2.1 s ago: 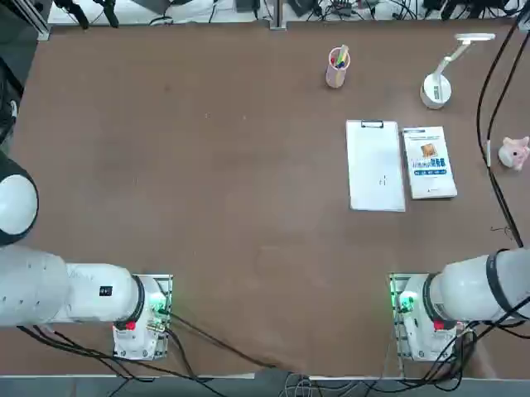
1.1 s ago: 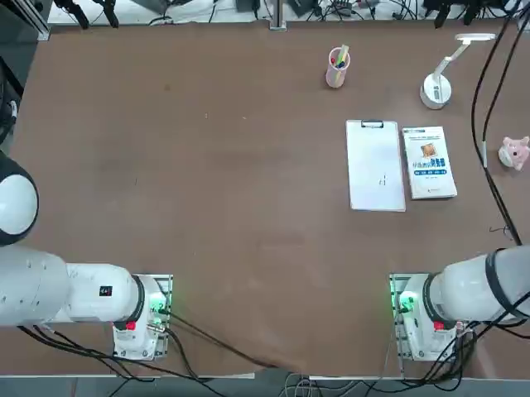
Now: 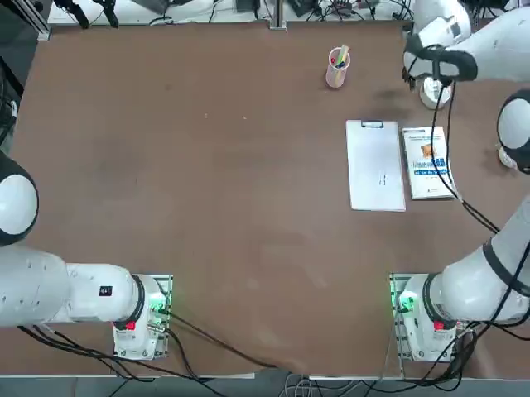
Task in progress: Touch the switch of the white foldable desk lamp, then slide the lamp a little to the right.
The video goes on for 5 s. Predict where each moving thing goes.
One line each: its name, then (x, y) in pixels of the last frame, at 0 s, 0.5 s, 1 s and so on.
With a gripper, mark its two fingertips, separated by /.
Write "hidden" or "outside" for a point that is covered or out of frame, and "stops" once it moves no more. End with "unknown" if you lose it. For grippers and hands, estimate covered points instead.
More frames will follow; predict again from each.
right gripper: (412, 88)/(436, 83) (421, 88)/(434, 84) (428, 88)/(431, 87) (428, 89)/(431, 88) (428, 90)/(432, 89) (430, 91)/(433, 90) (429, 90)/(432, 89) (425, 74)/(428, 74) (428, 62)/(440, 64) (430, 59)/(449, 65) (432, 58)/(457, 67)

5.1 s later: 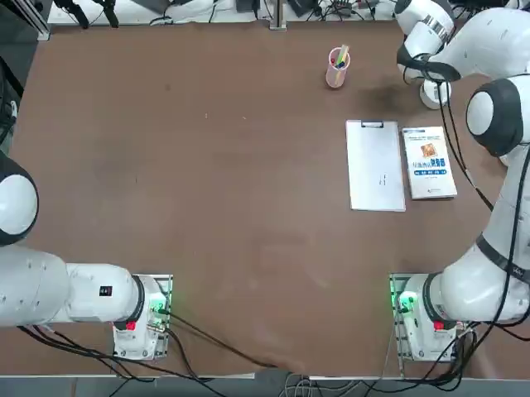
white foldable desk lamp: (447, 72) (447, 72) (447, 72) (447, 72) (447, 72) (447, 72) (450, 73) (459, 76) (472, 76) (479, 83) (479, 90)
right gripper: (433, 58)/(459, 68) (432, 57)/(458, 68) (433, 57)/(456, 69) (438, 60)/(451, 66) (442, 62)/(448, 65) (443, 62)/(448, 65) (446, 63)/(451, 65) (457, 66)/(462, 68) (472, 65)/(477, 68) (479, 73)/(484, 75) (479, 80)/(484, 83)

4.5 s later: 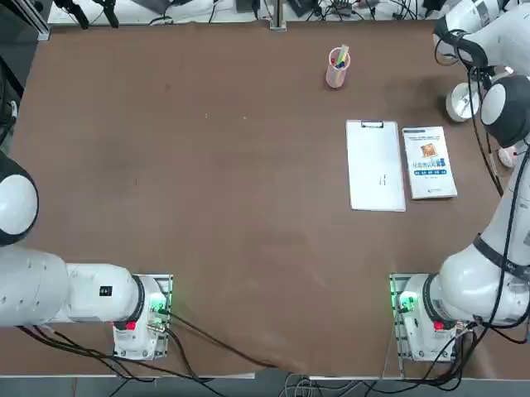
white foldable desk lamp: (479, 83) (479, 90) (475, 96) stops
right gripper: (479, 73)/(484, 75) (479, 80)/(484, 83) (475, 88)/(480, 90) (472, 87)/(484, 92) (459, 76)/(481, 81) (441, 65)/(469, 68) (432, 50)/(462, 49) (434, 36)/(465, 28) (441, 39)/(470, 32) (442, 41)/(472, 37) (443, 37)/(473, 34)

